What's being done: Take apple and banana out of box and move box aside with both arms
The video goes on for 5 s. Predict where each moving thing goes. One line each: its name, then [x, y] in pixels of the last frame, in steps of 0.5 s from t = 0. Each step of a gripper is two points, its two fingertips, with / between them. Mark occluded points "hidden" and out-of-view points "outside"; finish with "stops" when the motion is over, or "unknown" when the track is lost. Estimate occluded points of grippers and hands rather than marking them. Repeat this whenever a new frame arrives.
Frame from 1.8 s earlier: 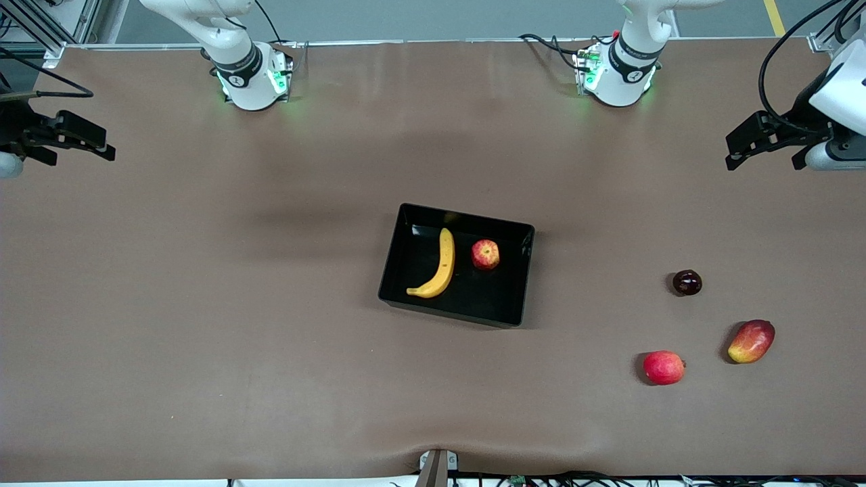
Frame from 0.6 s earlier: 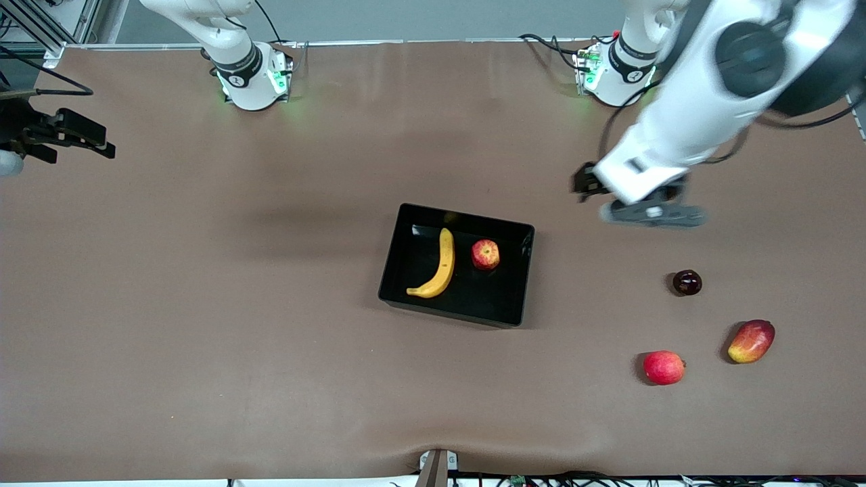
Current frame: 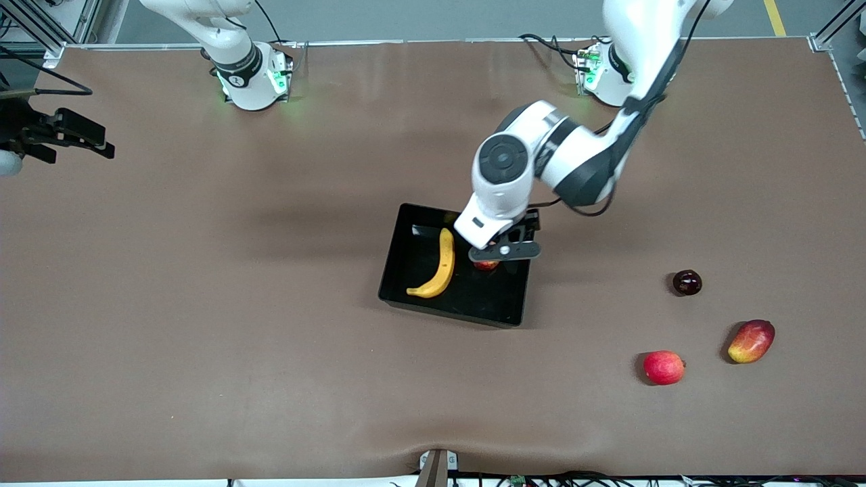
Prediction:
red-yellow apple: [486, 254] hidden hidden hidden [620, 280] [673, 295] [691, 317] [706, 334] stops
robot's left gripper: [479, 235]/[520, 232] [468, 247]/[505, 245] [469, 252]/[502, 249] [479, 262]/[505, 259] [561, 267]/[592, 267] [671, 288]/[702, 296] [696, 320]/[724, 333] [694, 324]/[720, 335] [690, 326]/[728, 344] [668, 302]/[713, 319] [562, 275]/[606, 284]
robot's right gripper: [57, 158]/[111, 153] [48, 159]/[103, 155] [43, 160]/[97, 157] [43, 160]/[97, 157] [43, 160]/[98, 158] [48, 164]/[101, 161] [50, 168]/[102, 166] [73, 189]/[122, 184] [108, 221]/[155, 218] [128, 236]/[174, 234] [139, 238]/[184, 235]

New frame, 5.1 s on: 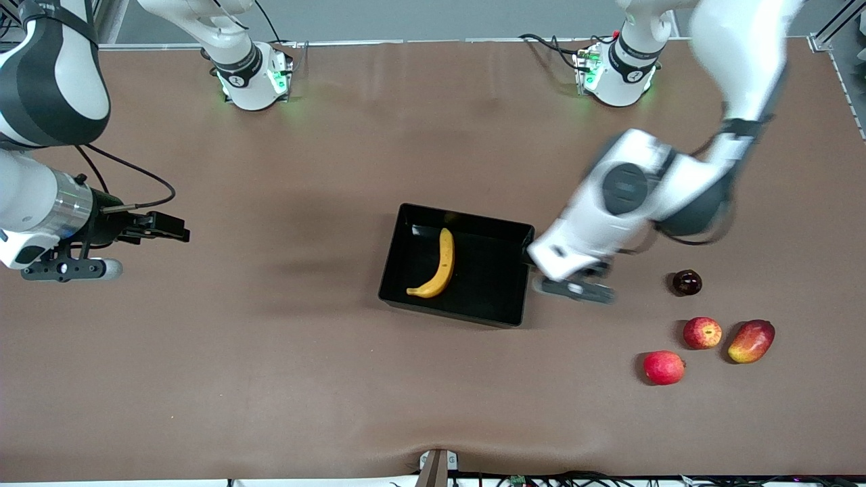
yellow banana: [437, 266] [437, 266] [437, 266] [437, 266] [437, 266] [437, 266] [430, 267] [426, 273] [437, 286] [486, 301] [569, 314]
robot's left gripper: [535, 269]/[578, 276] [453, 255]/[491, 261] [426, 255]/[461, 262] [423, 258]/[458, 265] [424, 258]/[458, 264] [420, 261]/[454, 265] [425, 265]/[447, 269] [428, 272]/[441, 275] [438, 286]/[452, 288] [493, 298]/[510, 299] [570, 316]/[587, 317]
robot's right gripper: [140, 239]/[186, 237] [155, 237]/[201, 236] [161, 235]/[206, 236] [169, 233]/[215, 235] [169, 233]/[214, 235] [169, 233]/[214, 235] [176, 234]/[221, 235] [199, 228]/[243, 232] [209, 225]/[254, 229] [250, 229]/[293, 233] [345, 262]/[383, 264]

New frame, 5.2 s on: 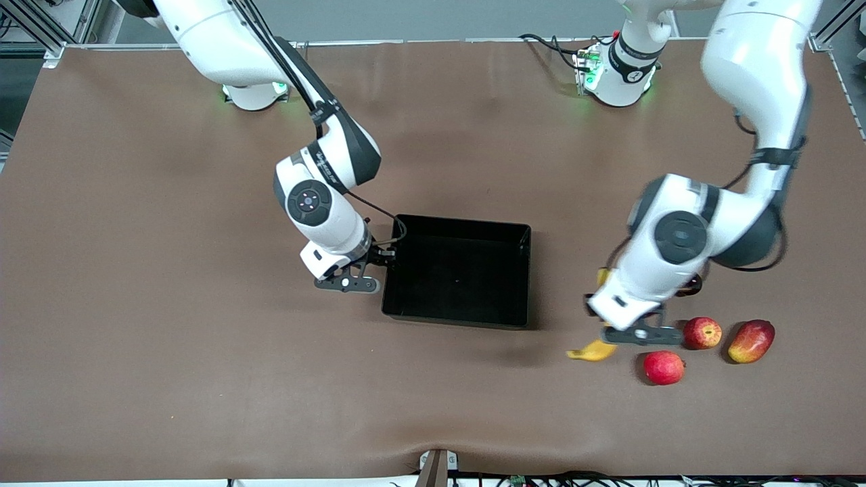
yellow banana: [598, 319] [677, 330] [676, 329] [654, 316] [642, 309] stops
black box: [456, 271] [453, 271] [422, 273] [312, 267] [236, 259] [202, 250] stops
robot's left gripper: [604, 318]/[621, 318] [679, 331]/[697, 334] [679, 328]/[695, 331] [654, 314]/[669, 316] [637, 308]/[651, 310] [644, 308]/[658, 310] [643, 314]/[678, 318] [665, 308]/[709, 312] [717, 278]/[771, 279] [749, 240]/[809, 238] [752, 196]/[815, 192]
robot's right gripper: [361, 266]/[392, 267] [378, 270]/[386, 271] [349, 272]/[351, 272] [238, 264]/[240, 265] [132, 263]/[134, 263] [130, 255]/[132, 254] [110, 256]/[132, 254] [55, 272]/[103, 261] [67, 150]/[123, 146] [82, 146]/[139, 142] [58, 143]/[112, 142]

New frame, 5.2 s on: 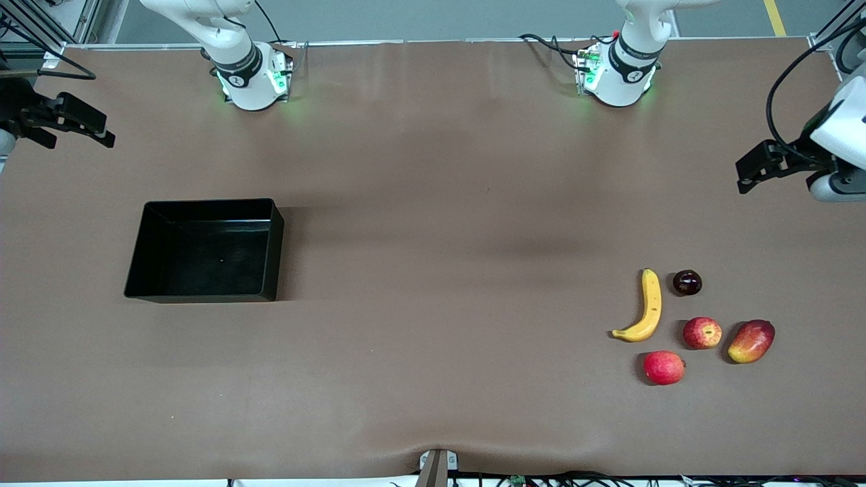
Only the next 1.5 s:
robot's left gripper: [742, 190]/[805, 187] [742, 173]/[804, 171] [735, 165]/[794, 163] [739, 166]/[798, 162]

